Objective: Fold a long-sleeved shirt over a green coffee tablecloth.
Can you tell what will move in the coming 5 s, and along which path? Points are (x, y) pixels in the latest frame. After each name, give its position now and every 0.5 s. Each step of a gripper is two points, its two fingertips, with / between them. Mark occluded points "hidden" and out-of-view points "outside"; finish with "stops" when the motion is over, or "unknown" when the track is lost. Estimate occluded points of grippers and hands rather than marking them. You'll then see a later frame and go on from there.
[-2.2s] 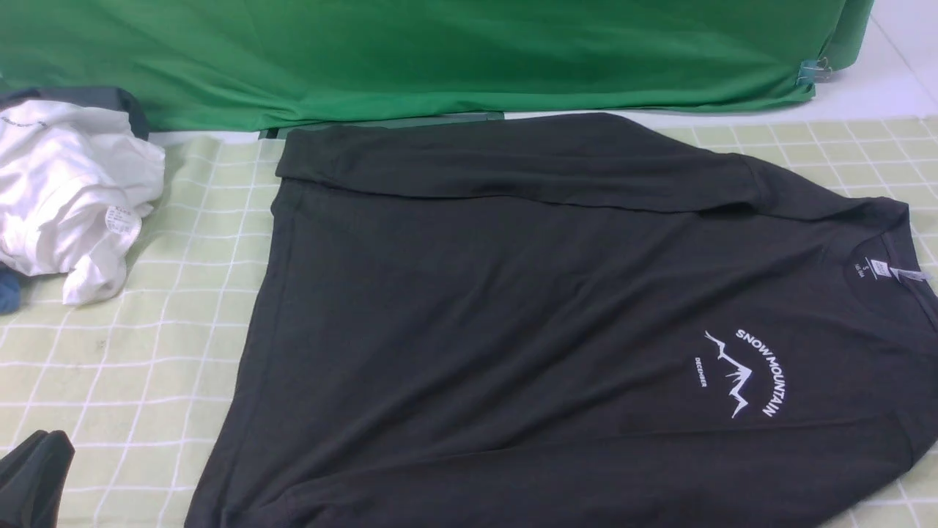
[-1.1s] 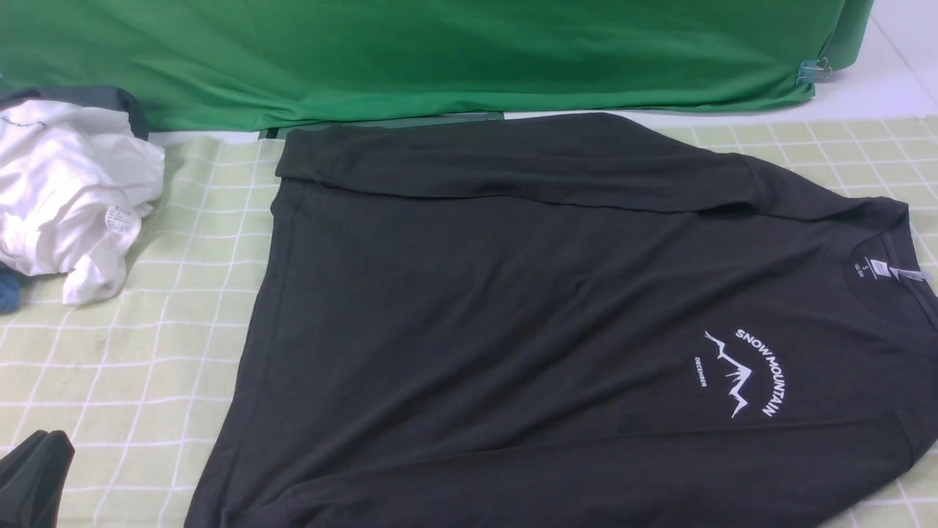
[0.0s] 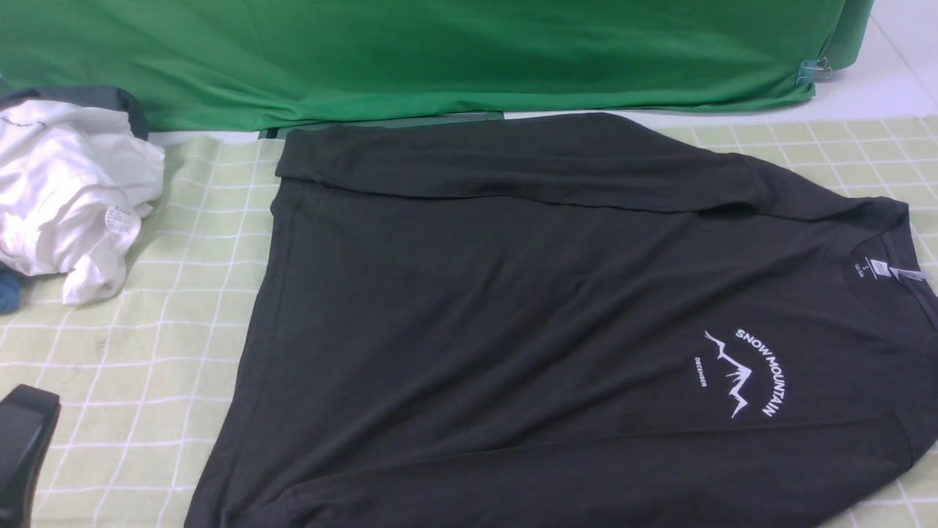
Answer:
black long-sleeved shirt: (564, 345) (564, 345) (564, 345) (564, 345) (564, 345) (563, 340) (559, 330) (553, 321) stops
robot's left gripper: (40, 404)/(39, 401) outside (200, 474)/(211, 471) (207, 522)/(251, 509) (231, 520)/(259, 511) (241, 457)/(243, 457) (242, 242)/(244, 242) (273, 241)/(275, 240) (272, 266)/(291, 258) (302, 140)/(329, 124) (327, 191)/(345, 177)

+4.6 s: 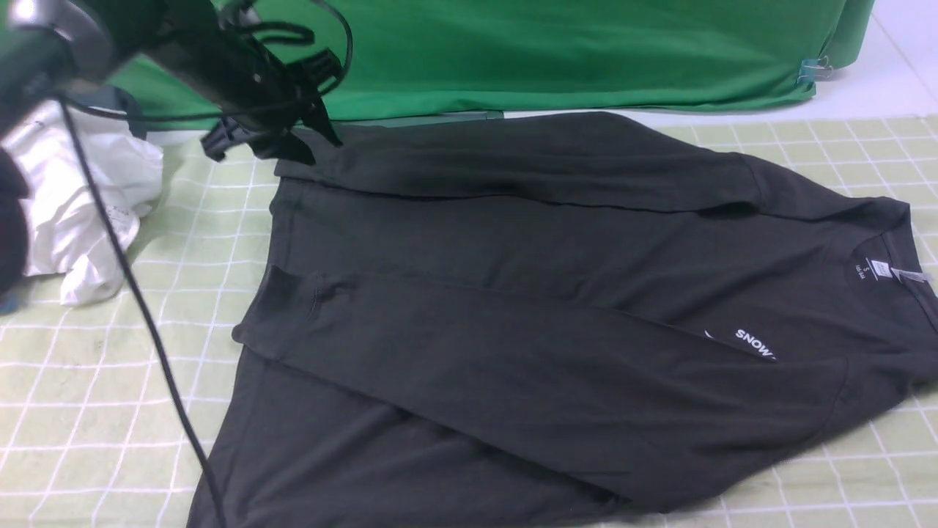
robot's left gripper: (312, 151)/(335, 136) (327, 196)/(345, 181) (318, 186)/(337, 163) (319, 163)/(322, 160) (293, 126)/(295, 125) (316, 193)/(318, 192) (282, 250)/(284, 250) (258, 250)/(261, 250) (246, 300)/(276, 296) (216, 314)/(268, 310) (172, 523)/(211, 527)

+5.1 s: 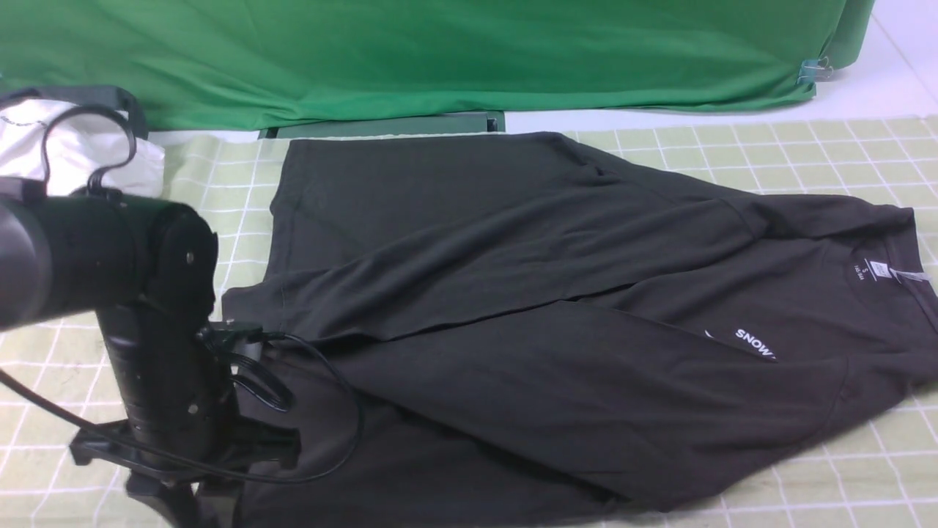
black long-sleeved shirt: (551, 329) (551, 329) (549, 331) (546, 334) (545, 336) (546, 336) (548, 339) (552, 345) (557, 351) (567, 375) (583, 356)
robot's left gripper: (186, 527)/outside (203, 509)/(208, 507) outside (147, 510)/(212, 499) outside (196, 512)/(199, 511) (190, 484)/(192, 484) (191, 482)/(194, 482) (176, 479)/(178, 478) outside (187, 377)/(189, 376)
robot's right gripper: outside outside outside (934, 286)/outside (928, 284)/outside (886, 322)/(914, 312) (707, 523)/(732, 469) (674, 509)/(686, 475) (717, 520)/(719, 515) outside (753, 407)/(755, 403)

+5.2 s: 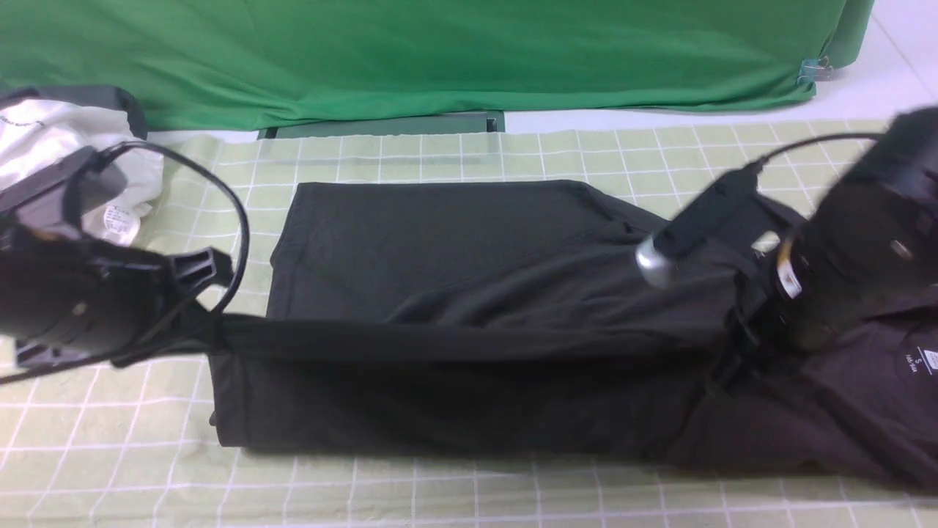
black long-sleeved shirt: (589, 340) (578, 300) (579, 283) stops
robot's left gripper: (208, 336)/(210, 335) (269, 215)/(271, 214) (297, 193)/(298, 192) (290, 146)/(299, 141) (263, 105)/(293, 93) (296, 183)/(299, 182) (286, 174)/(318, 166) (319, 210)/(333, 206) (273, 182)/(274, 181) (265, 188)/(266, 187) (267, 188)/(268, 188)
robot's right gripper: (745, 354)/(748, 351) (697, 235)/(700, 232) (675, 212)/(678, 210) (662, 191)/(697, 171) (663, 169)/(668, 168) (630, 202)/(631, 201) (650, 137)/(676, 122) (706, 128)/(741, 116) (762, 124)/(800, 113) outside (935, 380)/outside

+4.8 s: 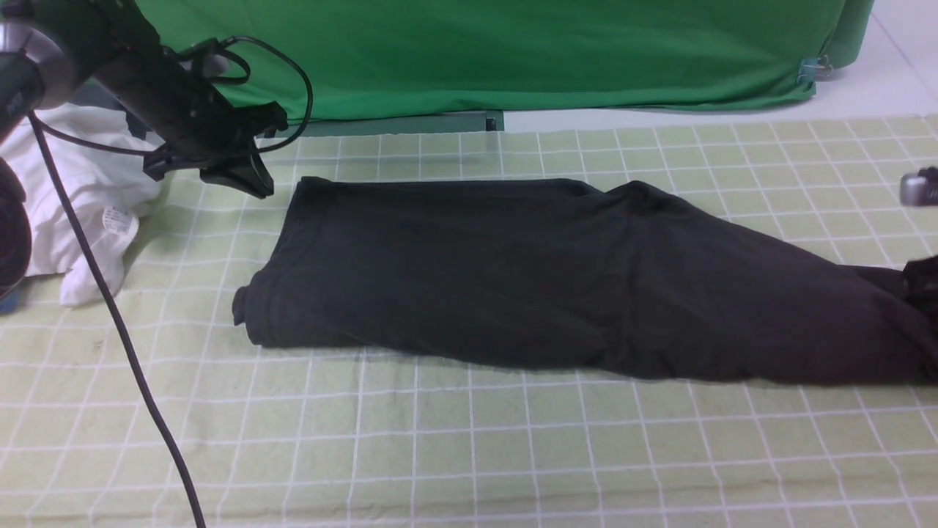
black long-sleeved shirt: (577, 280) (579, 283) (579, 283) (579, 283) (587, 281) (590, 280) (591, 281) (591, 282) (591, 282) (593, 282) (601, 296)
robot's left gripper: (266, 187)/(268, 187) (267, 188)/(268, 188) (267, 191)/(268, 190) (267, 184)/(268, 183) (267, 184)/(268, 183) (270, 185)/(271, 184) (248, 138)/(251, 136) (253, 264)/(263, 263) (234, 292)/(264, 290) (249, 304)/(295, 298) (298, 346)/(305, 345)
robot's right gripper: outside (932, 378)/outside outside (895, 344)/(918, 344) outside outside outside (915, 335)/outside (937, 333)/outside outside outside

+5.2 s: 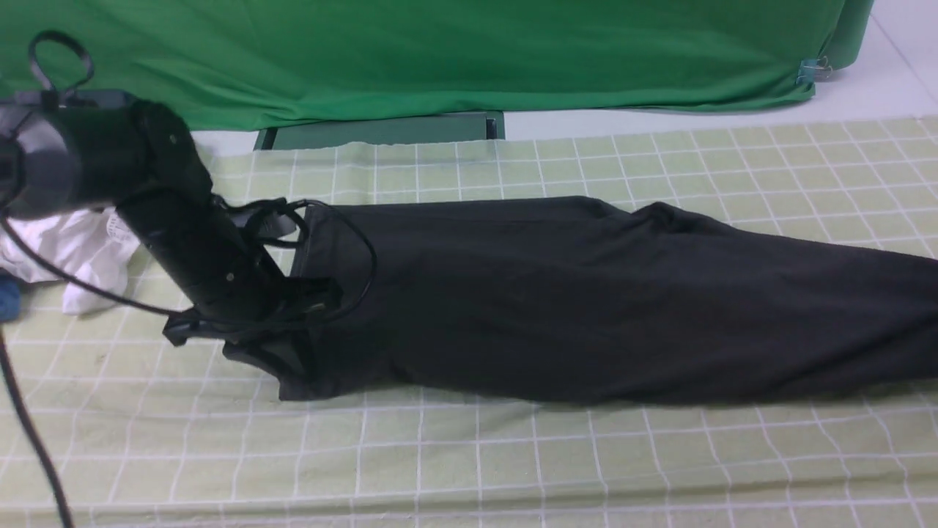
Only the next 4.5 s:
black long-sleeved shirt: (605, 305) (623, 345) (655, 351) (636, 348) (587, 345) (564, 349) stops
robot's left gripper: (297, 382)/(304, 381) (292, 404)/(306, 401) (259, 323)/(320, 315) (273, 134)/(279, 133) (233, 159)/(235, 159) (238, 153)/(240, 153) (263, 156)/(266, 154) (356, 192)/(360, 191) (351, 176)/(357, 175) (351, 175)/(357, 174)
robot's right gripper: outside outside outside (936, 148)/outside (549, 231)/(555, 230) (410, 321)/(448, 309) (605, 145)/(611, 142) outside outside outside

